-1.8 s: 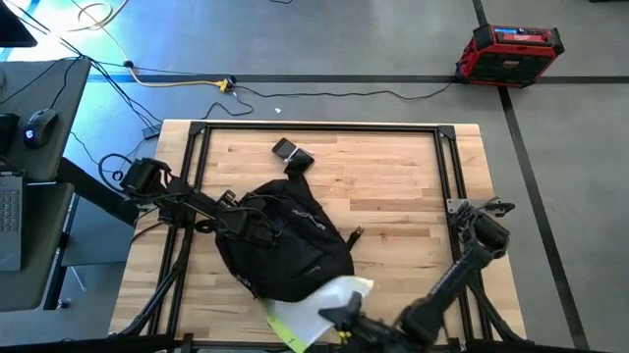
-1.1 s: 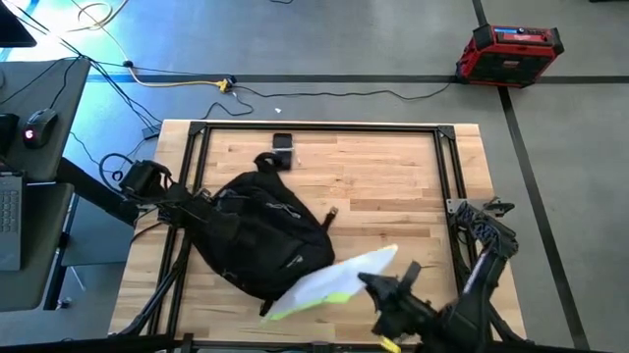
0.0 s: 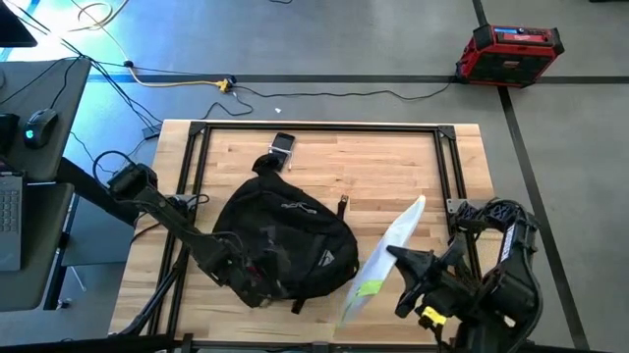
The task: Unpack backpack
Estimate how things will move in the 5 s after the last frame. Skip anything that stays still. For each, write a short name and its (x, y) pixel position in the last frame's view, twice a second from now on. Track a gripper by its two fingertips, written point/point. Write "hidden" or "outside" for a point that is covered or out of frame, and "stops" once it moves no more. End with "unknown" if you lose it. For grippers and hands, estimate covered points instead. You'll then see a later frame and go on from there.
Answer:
black backpack: (285, 237) (281, 238) (255, 247) (252, 254) (247, 259) (242, 264) (244, 265) (256, 261) (271, 265) (281, 270) (271, 265)
translucent zipper pouch with green trim: (381, 261) (364, 261) (370, 266) (341, 243) (350, 230) (359, 217) (369, 203) (381, 188) stops
left gripper: (270, 261)/(274, 264) (295, 257)/(298, 261) (257, 265)/(261, 268) (247, 268)/(252, 270) (245, 272)/(250, 274) (242, 277)/(247, 279) (243, 273)/(248, 275) (249, 255)/(253, 258) (274, 252)/(276, 255) (296, 251)/(297, 256) (282, 251)/(284, 256)
right gripper: (386, 247)/(388, 250) (382, 248)/(384, 251) (374, 247)/(376, 249) (354, 212)/(357, 214) (362, 203)/(366, 204) (371, 194)/(375, 195) (379, 185)/(383, 186) (384, 175)/(388, 176) stops

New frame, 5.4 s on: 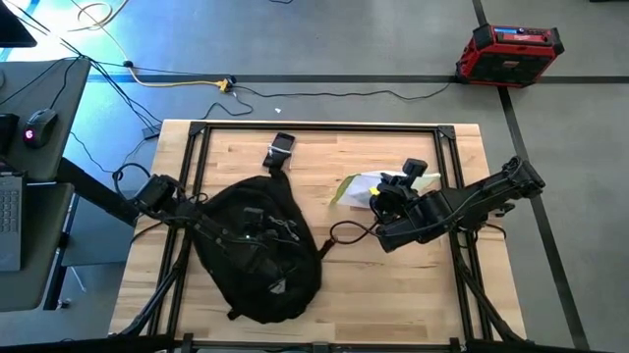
black backpack: (258, 248) (255, 245) (267, 247) (278, 248) (264, 238) (248, 227) (253, 230) stops
translucent zipper pouch with green trim: (383, 190) (383, 190) (384, 190) (384, 190) (383, 191) (376, 201) (367, 223) (365, 240) (365, 249) stops
left gripper: (263, 242)/(264, 247) (251, 238)/(252, 243) (264, 241)/(265, 246) (280, 244)/(281, 249) (265, 234)/(267, 238) (247, 226)/(255, 231) (259, 237)/(276, 242) (282, 245)/(302, 250) (310, 228)/(321, 243) (327, 221)/(330, 244) (330, 232)/(332, 250)
right gripper: (381, 177)/(385, 178) (381, 178)/(385, 179) (380, 179)/(384, 180) (380, 179)/(384, 180) (380, 181)/(384, 182) (376, 202)/(380, 203) (369, 244)/(377, 245) (362, 275)/(382, 277) (379, 288)/(401, 293) (397, 250)/(407, 266) (393, 219)/(397, 236)

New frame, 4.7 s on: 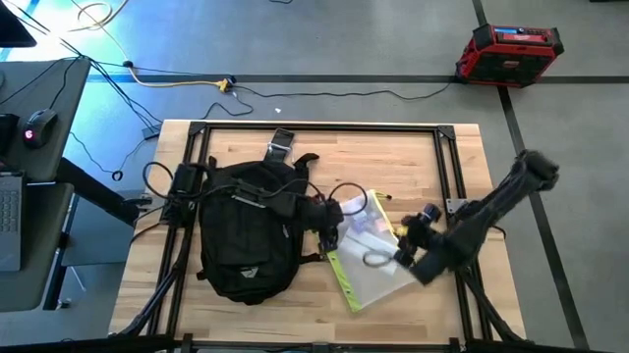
translucent zipper pouch with green trim: (369, 250) (369, 250) (367, 251) (364, 254) (362, 256) (368, 261) (371, 267) (371, 271) (373, 261) (375, 244) (377, 227)
left gripper: (329, 226)/(332, 250) (331, 237)/(332, 251) (331, 242)/(332, 251) (328, 244)/(329, 252) (329, 241)/(330, 247) (334, 234)/(335, 239) (333, 232)/(334, 237) (331, 233)/(332, 238) (333, 231)/(334, 236) (335, 228)/(336, 232) (337, 225)/(339, 228)
right gripper: (401, 224)/(403, 246) (388, 215)/(394, 229) (380, 214)/(385, 221) (377, 217)/(380, 222) (373, 220)/(375, 224) (371, 229)/(374, 232) (364, 239)/(368, 241) (358, 244)/(362, 245) (358, 237)/(362, 238) (361, 224)/(366, 224) (364, 211)/(369, 211)

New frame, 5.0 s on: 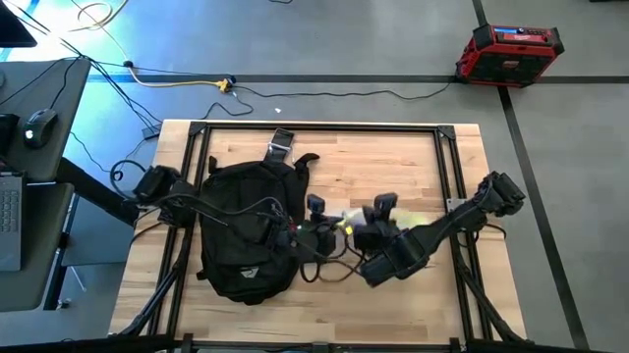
translucent zipper pouch with green trim: (377, 227) (375, 229) (373, 231) (371, 234) stops
left gripper: (337, 225)/(339, 228) (334, 232)/(337, 236) (331, 240)/(334, 243) (329, 247)/(332, 249) (327, 248)/(330, 251) (326, 245)/(331, 248) (320, 242)/(334, 248) (318, 251)/(336, 258) (326, 249)/(340, 256) (328, 252)/(335, 256) (329, 253)/(332, 256)
right gripper: (364, 211)/(369, 211) (362, 227)/(377, 229) (360, 243)/(385, 247) (355, 254)/(385, 258) (338, 246)/(361, 249) (340, 250)/(353, 251) (346, 250)/(351, 250) (349, 252)/(354, 252) stops

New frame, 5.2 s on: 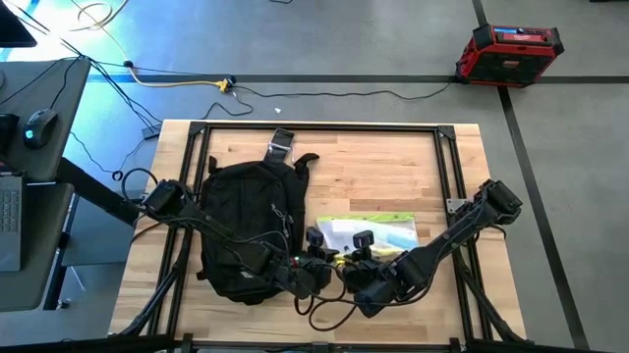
translucent zipper pouch with green trim: (369, 237) (366, 237) (363, 235) (358, 234) (356, 239) (357, 245) (356, 248) (356, 246) (356, 241) (356, 233) (357, 226)
left gripper: (329, 253)/(332, 256) (327, 248)/(330, 251) (322, 242)/(325, 245) (313, 248)/(316, 251) (313, 264)/(315, 267) (317, 273)/(320, 276) (317, 272)/(320, 275) (317, 271)/(320, 274) (317, 269)/(320, 272) (317, 265)/(320, 268) (316, 262)/(320, 265)
right gripper: (346, 256)/(351, 256) (361, 251)/(366, 251) (389, 254)/(394, 254) (416, 261)/(421, 261) (422, 263)/(430, 263) (402, 272)/(417, 271) (357, 297)/(381, 293) (362, 270)/(373, 269) (362, 255)/(368, 256) (359, 249)/(365, 250) (356, 242)/(362, 244)

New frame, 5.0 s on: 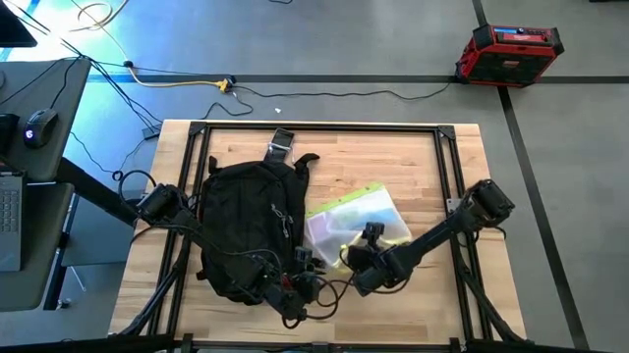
small pink block: hidden hidden hidden hidden hidden hidden (355, 154) (341, 156) stops
left gripper: (316, 262)/(320, 265) (316, 262)/(320, 265) (316, 262)/(320, 265) (315, 262)/(319, 265) (313, 262)/(317, 265) (312, 261)/(319, 265) (310, 260)/(322, 265) (303, 254)/(327, 259) (304, 252)/(322, 258) (308, 252)/(318, 257) (313, 252)/(316, 255)
right gripper: (356, 242)/(362, 244) (353, 255)/(363, 254) (344, 249)/(351, 255) (336, 242)/(339, 252) (341, 247)/(343, 256) (352, 226)/(354, 235) (354, 150)/(356, 160) (344, 148)/(346, 165) (350, 207)/(349, 229) (347, 249)/(347, 267) (333, 251)/(338, 261)

